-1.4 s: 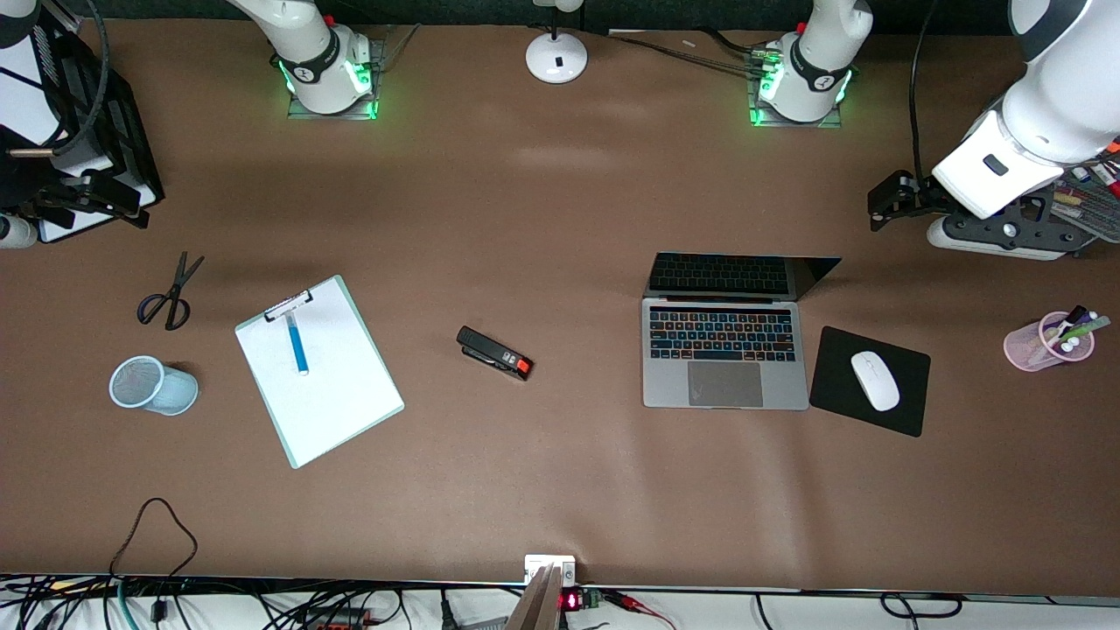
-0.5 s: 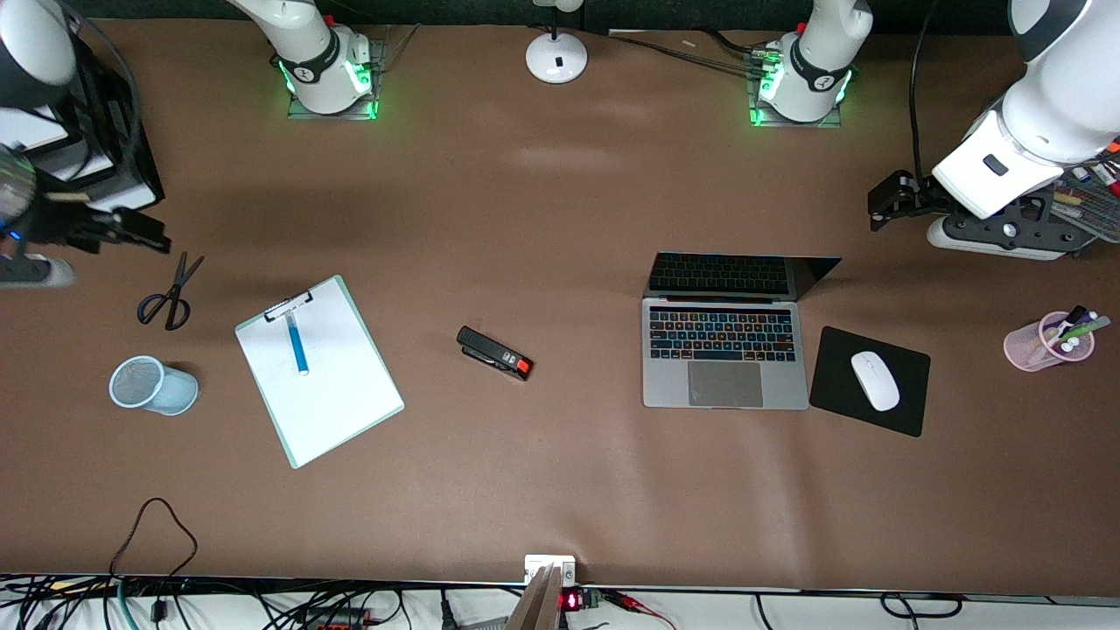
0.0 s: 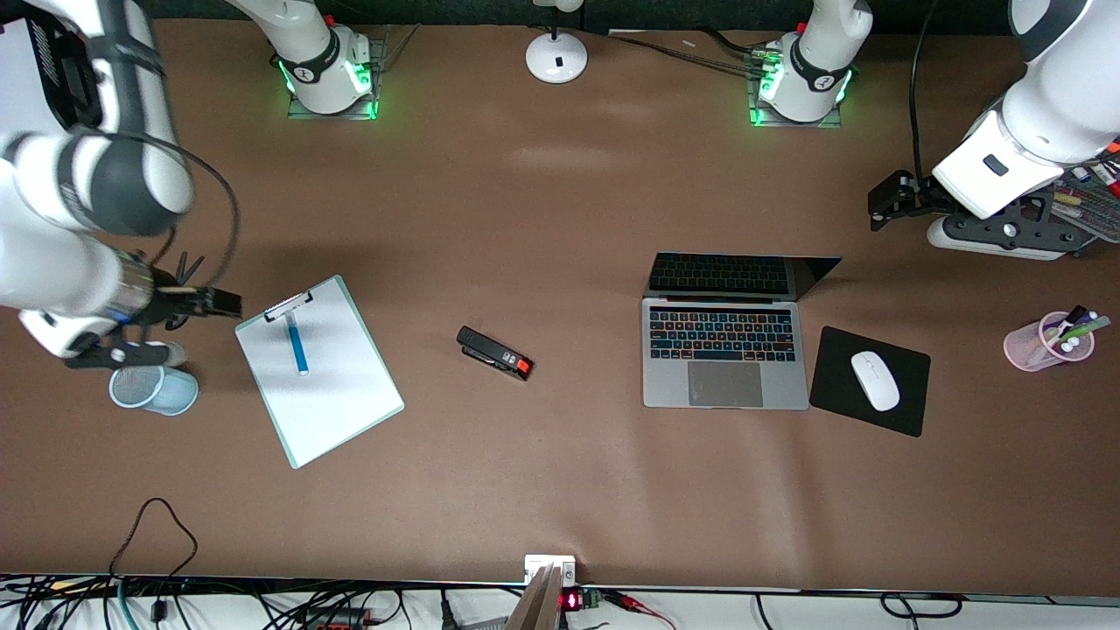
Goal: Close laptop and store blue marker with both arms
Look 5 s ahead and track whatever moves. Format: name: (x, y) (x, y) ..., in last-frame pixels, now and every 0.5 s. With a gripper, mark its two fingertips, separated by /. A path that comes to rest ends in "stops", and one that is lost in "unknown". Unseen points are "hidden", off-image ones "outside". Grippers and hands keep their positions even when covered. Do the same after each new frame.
silver laptop: (726, 329) (726, 329) (726, 329) (726, 329) (726, 329) (726, 329) (726, 329) (726, 329) (726, 333) (726, 344) (726, 353)
blue marker: (296, 341) (296, 341) (296, 341) (296, 341) (296, 341) (296, 341) (296, 341) (296, 341) (296, 341) (288, 347) (250, 355)
robot's left gripper: (874, 224)/(942, 232) (874, 220)/(942, 228) (870, 226)/(928, 233) (888, 230)/(896, 231) (867, 200)/(868, 200) (792, 206)/(793, 206) (756, 222)/(756, 222) (746, 236)/(746, 236) (748, 255)/(749, 255) (752, 279)/(753, 279) (746, 303)/(747, 303)
robot's right gripper: (175, 313)/(233, 311) (224, 346)/(278, 342) (255, 369)/(304, 358) (275, 372)/(318, 360) (275, 373)/(307, 362) (279, 373)/(306, 362) (282, 372)/(308, 362) (288, 371)/(307, 363) (297, 369)/(307, 365) (296, 373)/(304, 370) (248, 394)/(257, 391)

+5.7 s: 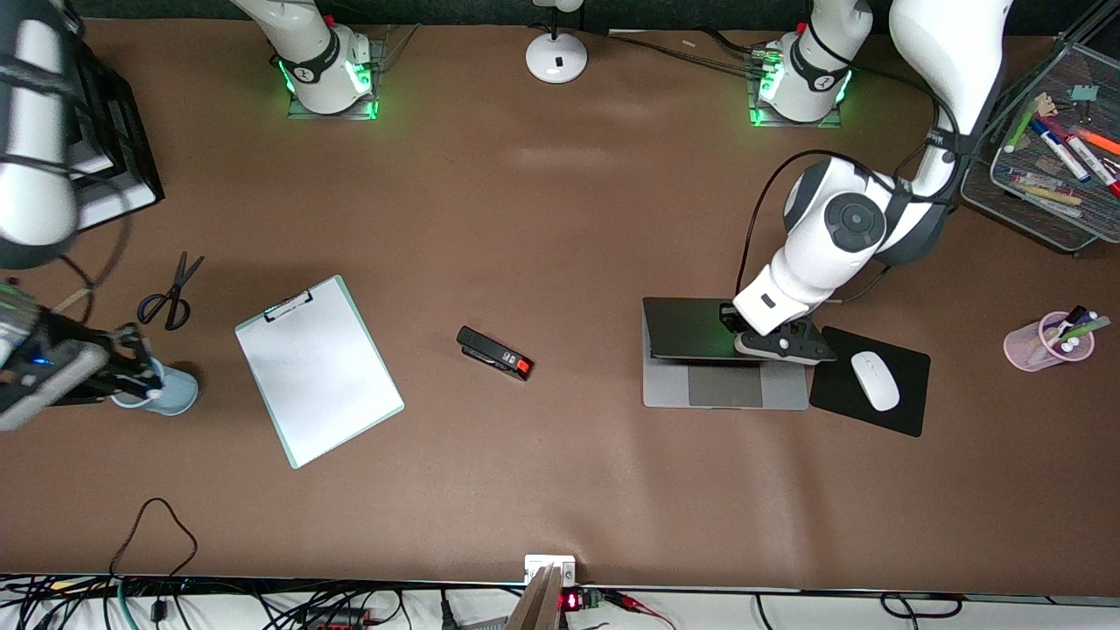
blue marker: (151, 366) (135, 360) (119, 354) (118, 356) (130, 363) (134, 367) (141, 372) (140, 376) (144, 380) (148, 381) (154, 383)
robot's left gripper: (737, 337)/(738, 337) (734, 362)/(734, 362) (730, 372)/(730, 372) (725, 384)/(726, 384) (725, 392)/(725, 392) (730, 394)/(730, 394) (734, 391)/(735, 391) (777, 331)/(782, 332) (798, 290)/(843, 301) (820, 245)/(884, 258) (859, 222)/(926, 232)
robot's right gripper: (150, 393)/(160, 385) (94, 384)/(103, 374) (103, 354)/(108, 344) (104, 349)/(108, 340) (130, 358)/(133, 349) (132, 362)/(135, 353) (143, 365)/(146, 356) (136, 370)/(140, 362) (144, 375)/(147, 366) (148, 374)/(152, 365) (113, 388)/(132, 342)

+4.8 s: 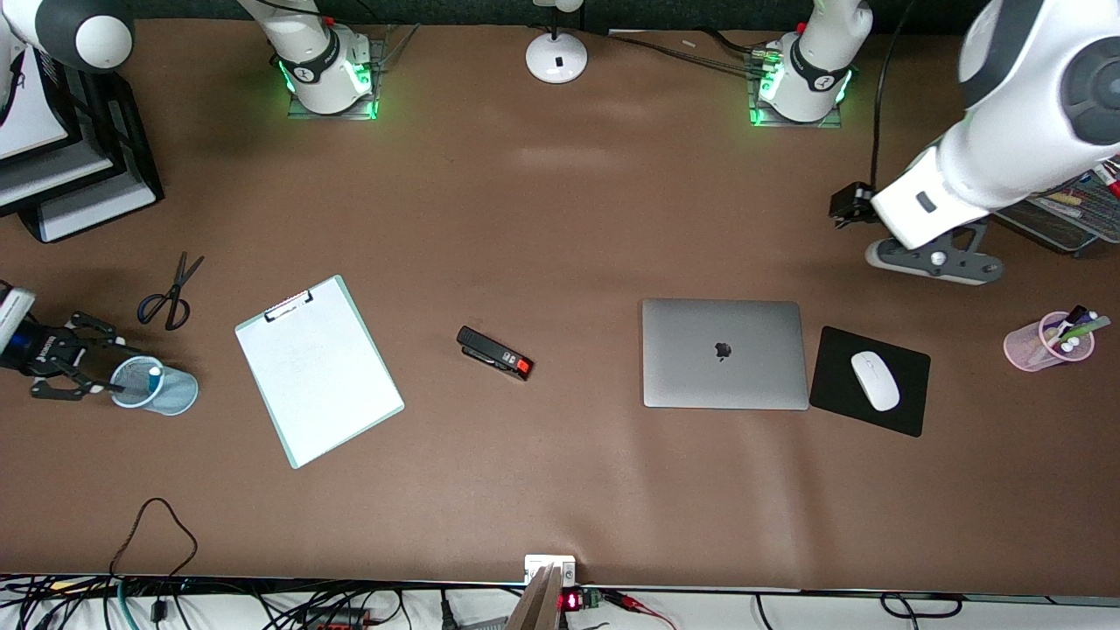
robot's left gripper: (840, 221)/(905, 233) (902, 246)/(972, 252) (896, 224)/(966, 231) stops
robot's right gripper: (129, 387)/(143, 356) (82, 378)/(103, 324) (103, 374)/(121, 314) (144, 378)/(162, 318) (179, 355)/(212, 305) (184, 307)/(238, 285) (140, 274)/(203, 270) (63, 249)/(128, 251) (77, 245)/(143, 245) (82, 242)/(149, 241) (85, 229)/(150, 229)

